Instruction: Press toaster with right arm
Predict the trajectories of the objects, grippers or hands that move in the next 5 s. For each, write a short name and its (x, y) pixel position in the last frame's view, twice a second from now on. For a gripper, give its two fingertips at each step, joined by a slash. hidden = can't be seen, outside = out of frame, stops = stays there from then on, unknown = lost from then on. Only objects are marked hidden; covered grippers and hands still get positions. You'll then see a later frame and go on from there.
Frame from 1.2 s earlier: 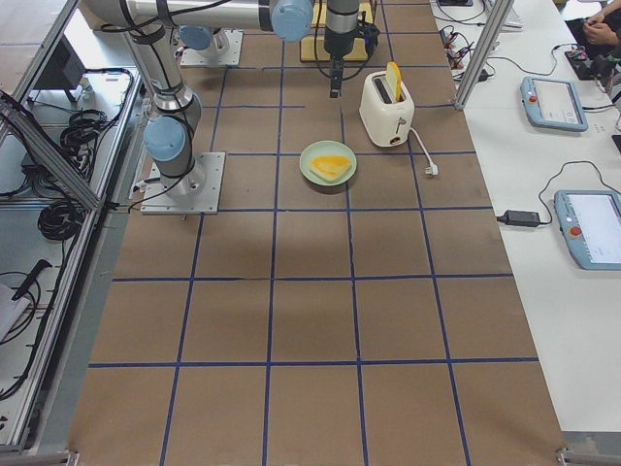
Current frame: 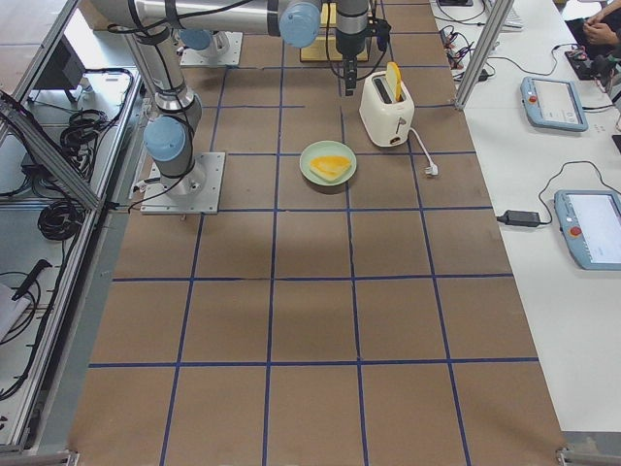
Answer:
black robot gripper: (349, 95)/(350, 93) (371, 104)/(372, 102) (393, 112)/(394, 110) (404, 117)/(405, 115) (405, 119)/(406, 117) (406, 121)/(407, 119) (407, 123)/(408, 121) (407, 124)/(407, 122) (406, 126)/(407, 124) stops

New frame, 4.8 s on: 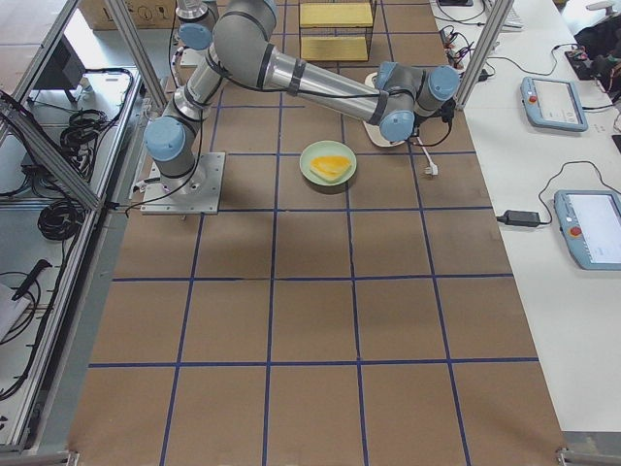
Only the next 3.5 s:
black robot gripper: (406, 130)/(407, 128) (405, 133)/(406, 131) (405, 135)/(406, 133) (407, 137)/(408, 135) (416, 135)/(417, 133) (412, 128)/(413, 126) (375, 109)/(376, 107) (341, 90)/(342, 88)

